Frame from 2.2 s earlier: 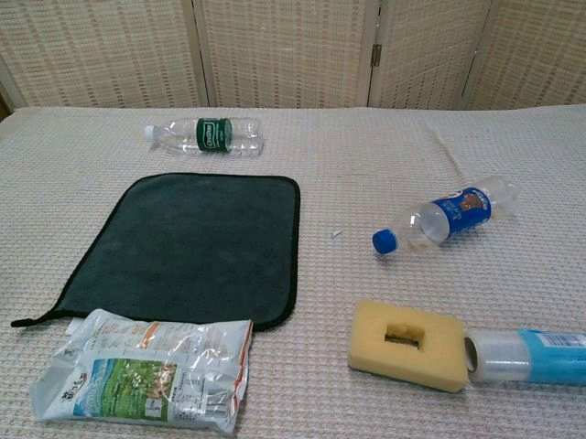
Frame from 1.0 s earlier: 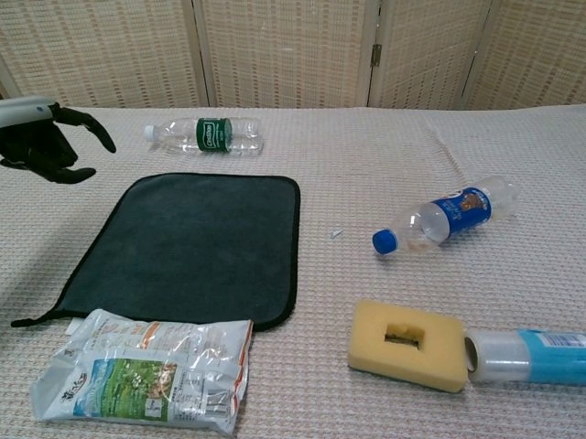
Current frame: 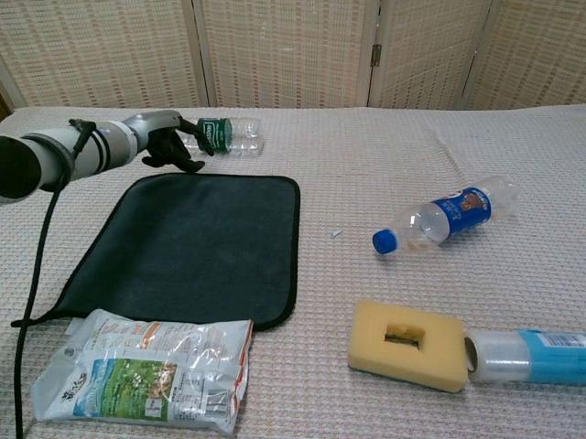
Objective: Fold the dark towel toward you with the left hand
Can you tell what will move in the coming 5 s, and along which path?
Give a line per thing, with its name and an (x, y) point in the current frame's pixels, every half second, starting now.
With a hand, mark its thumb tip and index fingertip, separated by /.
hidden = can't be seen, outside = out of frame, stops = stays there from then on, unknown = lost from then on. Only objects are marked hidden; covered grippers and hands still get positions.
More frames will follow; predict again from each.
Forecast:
dark towel with yellow underside: (190, 249) (190, 249) (190, 249) (190, 251) (190, 249) (190, 247) (187, 254) (181, 268) (179, 273) stops
left robot hand: (203, 164)/(212, 155) (208, 179)/(218, 174) (208, 180)/(218, 170) (210, 187)/(212, 182) (211, 182)/(213, 176) (212, 182)/(216, 176) (203, 204)/(208, 199) (182, 243)/(186, 235) (171, 265)/(177, 256) (163, 280)/(169, 270) (162, 283)/(175, 266)

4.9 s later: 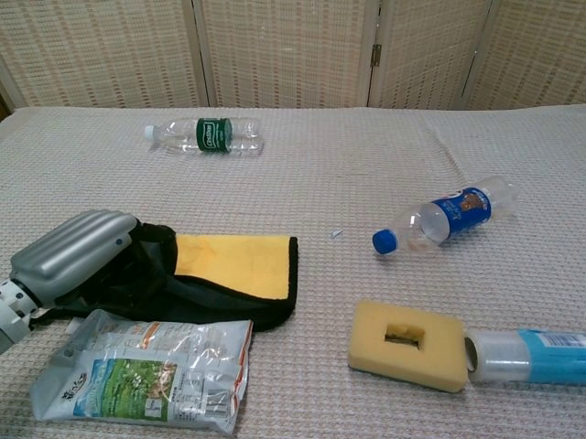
left robot hand: (163, 284)/(169, 273) (161, 283)/(191, 244) (146, 235)/(169, 208) (140, 220)/(158, 201) (142, 228)/(157, 211) (144, 231)/(150, 225) (137, 231)/(138, 227) (139, 232)/(154, 215) (146, 237)/(159, 224) (144, 233)/(149, 226) (113, 231)/(118, 222)

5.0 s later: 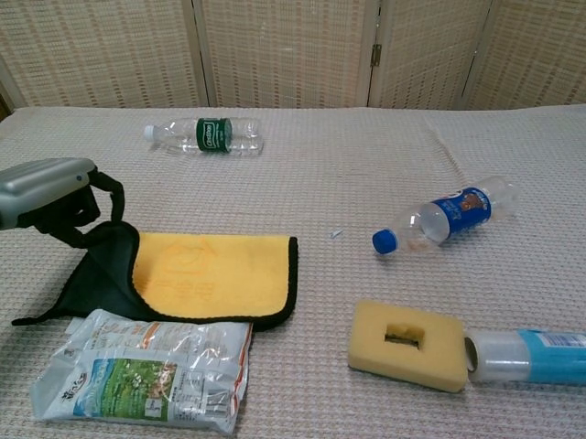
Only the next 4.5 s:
white printed plastic bag: (147, 373) (147, 373) (147, 373) (147, 373) (147, 373) (146, 375) (145, 383) (146, 393) (145, 396) (145, 398)
left robot hand: (111, 230)/(116, 222) (70, 234)/(106, 183) (43, 241)/(84, 188) (50, 335)/(94, 293) (80, 366)/(135, 298) (90, 386)/(150, 316) (84, 405)/(146, 337) (75, 424)/(142, 350) (71, 432)/(141, 356) (66, 383)/(131, 299)

